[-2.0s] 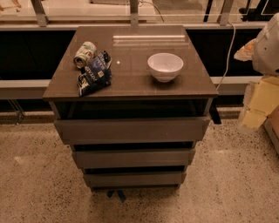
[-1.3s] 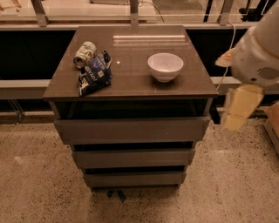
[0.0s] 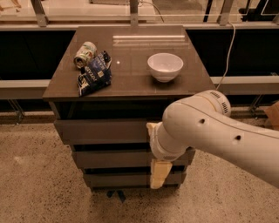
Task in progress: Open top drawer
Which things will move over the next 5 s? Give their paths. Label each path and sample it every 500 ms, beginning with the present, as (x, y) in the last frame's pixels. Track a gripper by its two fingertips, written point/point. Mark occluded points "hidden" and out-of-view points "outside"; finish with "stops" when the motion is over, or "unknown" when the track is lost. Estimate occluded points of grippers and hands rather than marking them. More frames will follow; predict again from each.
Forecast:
gray top drawer: (132, 123) (132, 123) (132, 123) (132, 123) (132, 123) (132, 123) (132, 123) (132, 123) (132, 127) (132, 131) (132, 132)
robot gripper with yellow fingers: (147, 125)/(154, 187) (146, 124)/(154, 186) (148, 120)/(158, 177) (151, 114)/(162, 166) (155, 109)/(164, 154) (155, 107)/(163, 148) (153, 111)/(160, 145) (152, 115)/(158, 151) (151, 124)/(159, 161) (151, 133)/(162, 174) (153, 145)/(166, 187)

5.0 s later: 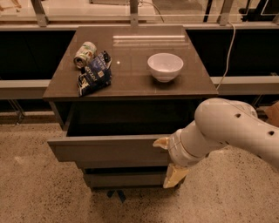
gray top drawer: (132, 132) (132, 132) (132, 132) (132, 132) (132, 132) (132, 133) (132, 134) (132, 138) (132, 141) (132, 144) (132, 147)
robot gripper with yellow fingers: (153, 145)/(166, 187) (154, 139)/(167, 185) (153, 119)/(168, 172) (149, 117)/(161, 157) (146, 121)/(157, 155) (143, 129)/(153, 161) (139, 137)/(149, 166) (139, 144)/(149, 169) (139, 149)/(150, 176) (140, 156)/(153, 185) (140, 163)/(154, 193)

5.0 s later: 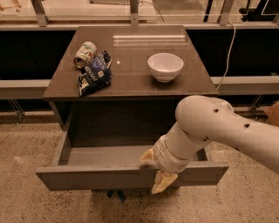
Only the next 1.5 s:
robot gripper with yellow fingers: (140, 163)/(154, 193) (142, 167)/(155, 197) (141, 153)/(156, 195) (146, 129)/(164, 191)

